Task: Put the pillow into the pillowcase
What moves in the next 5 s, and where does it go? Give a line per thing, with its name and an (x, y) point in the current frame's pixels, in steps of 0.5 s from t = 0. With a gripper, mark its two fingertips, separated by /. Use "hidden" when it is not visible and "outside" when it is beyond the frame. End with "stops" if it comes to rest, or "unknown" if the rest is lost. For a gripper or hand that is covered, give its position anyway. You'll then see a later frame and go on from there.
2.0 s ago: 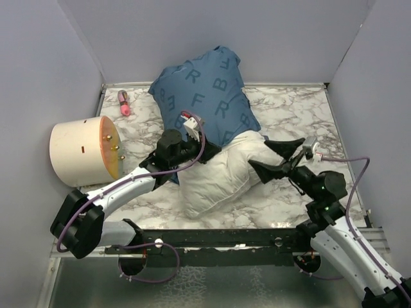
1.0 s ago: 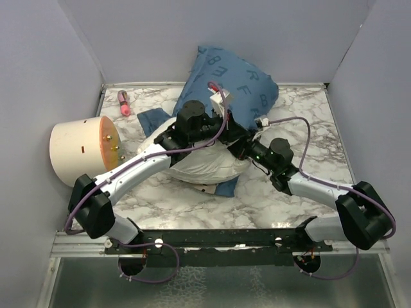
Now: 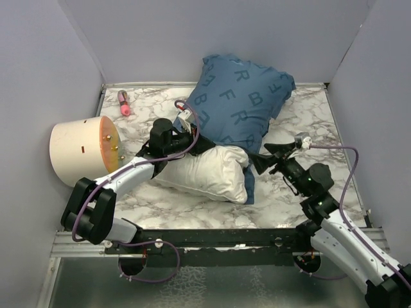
white pillow: (225, 133) (224, 132) (222, 131) (218, 129) (210, 120) (207, 116) (208, 115) (215, 116) (234, 123) (245, 128) (245, 128)
blue lettered pillowcase: (236, 110) (236, 110) (235, 107) (234, 107) (233, 110) (231, 108) (233, 107) (241, 108) (260, 117) (271, 122) (271, 122)
robot's left gripper: (214, 144)/(214, 144) (215, 144)/(215, 144) (192, 121)/(207, 131) (219, 156)/(241, 167) (188, 135)/(189, 135) (191, 135)/(192, 135) (197, 136)/(197, 136) (204, 138)/(205, 138) (231, 140)/(231, 140) (208, 143)/(222, 154) (192, 165)/(210, 171)
robot's right gripper: (249, 152)/(264, 144) (239, 168)/(242, 167) (232, 160)/(235, 159) (232, 161)/(235, 160) (238, 157)/(243, 153) (211, 157)/(217, 152) (208, 150)/(216, 148) (220, 155)/(221, 154) (225, 160)/(226, 159) (236, 166)/(237, 165) (235, 168)/(236, 167)

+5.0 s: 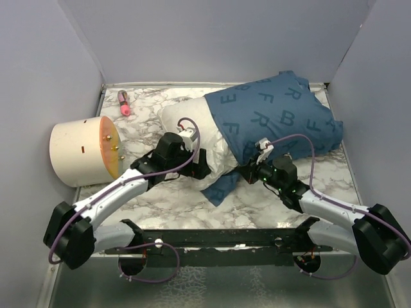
white pillow: (245, 128) (244, 128) (243, 127) (250, 126) (257, 125) (260, 124) (265, 129) (271, 139) stops
blue lettered pillowcase: (271, 122) (270, 120) (269, 119) (274, 120) (278, 118) (282, 116) (285, 126) (290, 142) stops
robot's left gripper: (193, 165)/(211, 171) (220, 141)/(220, 141) (215, 147)/(215, 147) (222, 156)/(222, 157) (227, 153)/(227, 153) (231, 150)/(231, 150) (227, 142)/(227, 142) (223, 155)/(230, 157) (197, 148)/(212, 155) (179, 116)/(193, 120) (202, 121)/(213, 125)
robot's right gripper: (235, 168)/(236, 167) (221, 141)/(222, 141) (220, 151)/(224, 146) (244, 171)/(258, 160) (241, 187)/(256, 189) (233, 179)/(234, 179) (201, 195)/(201, 194) (213, 217)/(215, 204) (233, 173)/(249, 150) (241, 150)/(266, 139) (246, 137)/(266, 130)

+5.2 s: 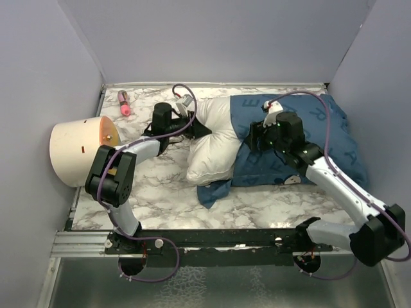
white pillow: (270, 140) (243, 132) (211, 132) (186, 132) (187, 129) (187, 128) (184, 128) (180, 127) (176, 127) stops
blue lettered pillowcase: (292, 141) (243, 108) (198, 115) (162, 121) (163, 121) (163, 121) (161, 121) (158, 122) stops
cream cylinder with orange face: (86, 151) (86, 151) (86, 151) (86, 151) (86, 151) (86, 151) (84, 156) (80, 162) (77, 167) (75, 169) (74, 170)
small pink tube: (124, 103) (124, 103) (118, 102) (113, 101) (113, 101) (113, 101) hidden hidden hidden hidden hidden
robot's left gripper: (211, 132)/(212, 132) (236, 165)/(236, 165) (241, 175)/(250, 186) (196, 185)/(210, 191) (181, 190)/(198, 188) (192, 185)/(204, 185) (205, 181)/(205, 181) (211, 182)/(211, 182) (218, 193)/(218, 193) stops
robot's right gripper: (245, 139)/(258, 134) (233, 127)/(235, 126) (239, 139)/(252, 123) (229, 185)/(234, 166) (214, 184)/(224, 164) (218, 168)/(232, 147) (215, 171)/(227, 155) (199, 135)/(200, 134) (205, 160)/(208, 158) (218, 158)/(232, 138) (219, 187)/(233, 175)

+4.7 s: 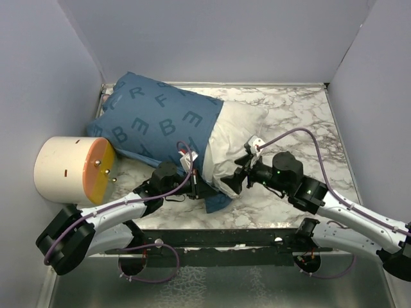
white pillow: (179, 133) (177, 127) (177, 127) (179, 132) (180, 133) (180, 133) (180, 133) (180, 133) (180, 133) (185, 132) (195, 138)
blue lettered pillowcase: (158, 126) (157, 123) (157, 126) (158, 128) (157, 129) (157, 130) (157, 130) (157, 130) (158, 129) (166, 129) (178, 133)
robot's left gripper: (218, 193)/(218, 193) (219, 192)/(219, 192) (235, 181)/(235, 181) (218, 198)/(227, 202) (205, 153)/(218, 162) (207, 106)/(225, 117) (200, 104)/(215, 116) (212, 116)/(212, 117) (227, 111)/(227, 111) (253, 113)/(253, 113) (251, 120)/(251, 120)
robot's right gripper: (221, 177)/(234, 161) (211, 170)/(212, 169) (208, 147)/(209, 147) (219, 173)/(230, 161) (237, 145)/(257, 137) (237, 143)/(253, 139) (237, 142)/(252, 138) (240, 139)/(256, 137) (238, 138)/(253, 140) (233, 123)/(234, 123) (233, 147)/(234, 147)

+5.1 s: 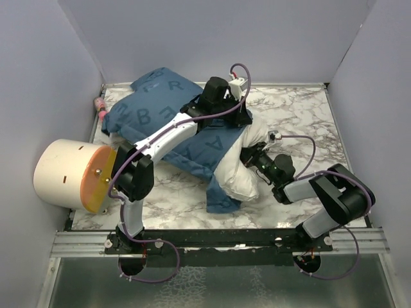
white pillow: (195, 135) (199, 134) (203, 134) (218, 135) (227, 139) (201, 141) (190, 141) (186, 137) (186, 132) (195, 135) (190, 134)
blue lettered pillowcase: (177, 127) (179, 123) (182, 120) (192, 120) (199, 122) (183, 119) (176, 118) (171, 115) (171, 114) (180, 121) (174, 120)
robot's left gripper: (252, 123)/(252, 123) (243, 135)/(243, 135) (241, 135)/(241, 135) (260, 94)/(260, 94) (235, 160)/(235, 160) (216, 166)/(216, 166) (207, 166)/(207, 166) (214, 156)/(214, 156) (234, 134)/(234, 134) (251, 131)/(251, 131) (237, 146)/(237, 146)
robot's right gripper: (231, 148)/(232, 148) (261, 135)/(277, 127) (259, 157)/(271, 160) (256, 106)/(256, 105) (232, 157)/(233, 156) (218, 172)/(218, 171) (201, 180)/(201, 179) (199, 156)/(200, 156) (213, 132)/(213, 132) (228, 130)/(229, 130) (227, 137)/(231, 135)

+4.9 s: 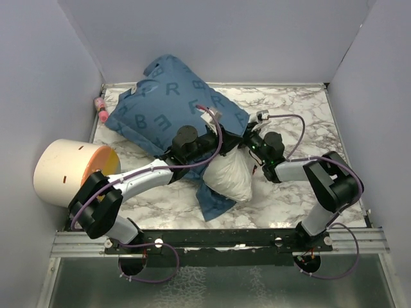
white pillow: (190, 132) (191, 139) (197, 138) (198, 138) (199, 138) (189, 131) (178, 124) (170, 127) (168, 128) stops
blue lettered pillowcase: (175, 118) (170, 125) (177, 120) (178, 118) (178, 117) (168, 117) (156, 116) (147, 119) (145, 121) (146, 124) (146, 126)
robot's left gripper: (244, 140)/(244, 140) (234, 147)/(234, 147) (232, 136)/(240, 140) (201, 149)/(215, 157) (176, 179)/(190, 180) (185, 195)/(188, 195) (197, 179)/(197, 179) (203, 190)/(203, 190) (205, 181)/(213, 183) (193, 138)/(208, 144) (201, 127)/(206, 129)
robot's right gripper: (227, 129)/(229, 129) (242, 151)/(255, 142) (233, 168)/(246, 152) (255, 155)/(274, 136) (218, 189)/(228, 168) (216, 168)/(219, 166) (203, 130)/(204, 130) (202, 156)/(213, 149) (258, 121)/(279, 116) (249, 141)/(257, 146) (234, 134)/(234, 135)

